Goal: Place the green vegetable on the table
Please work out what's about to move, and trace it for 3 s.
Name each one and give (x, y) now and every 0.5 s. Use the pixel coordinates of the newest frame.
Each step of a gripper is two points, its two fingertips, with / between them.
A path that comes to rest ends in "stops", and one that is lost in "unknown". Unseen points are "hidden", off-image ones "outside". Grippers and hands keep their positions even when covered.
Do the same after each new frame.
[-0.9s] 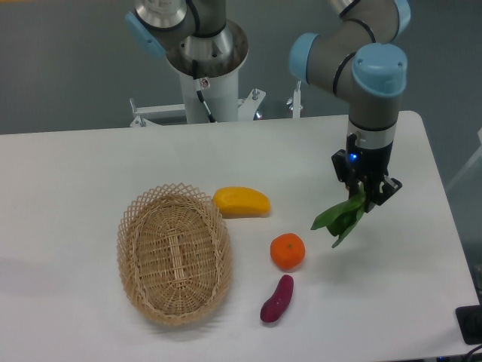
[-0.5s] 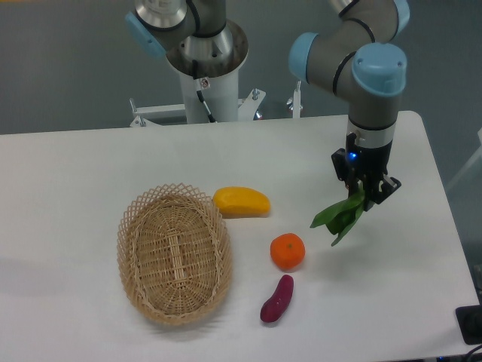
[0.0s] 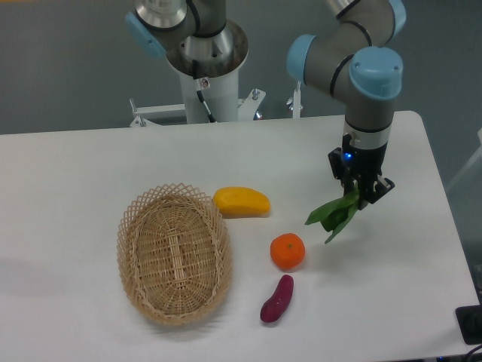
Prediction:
green leafy vegetable: (337, 209) (334, 198) (318, 190) (306, 186) (310, 191) stops
gripper: (362, 206)/(347, 195) (358, 197)/(346, 185) (344, 189)/(336, 176) (327, 190)/(316, 171) (345, 196)/(326, 167) (366, 203)/(339, 177) (411, 198)/(374, 176)

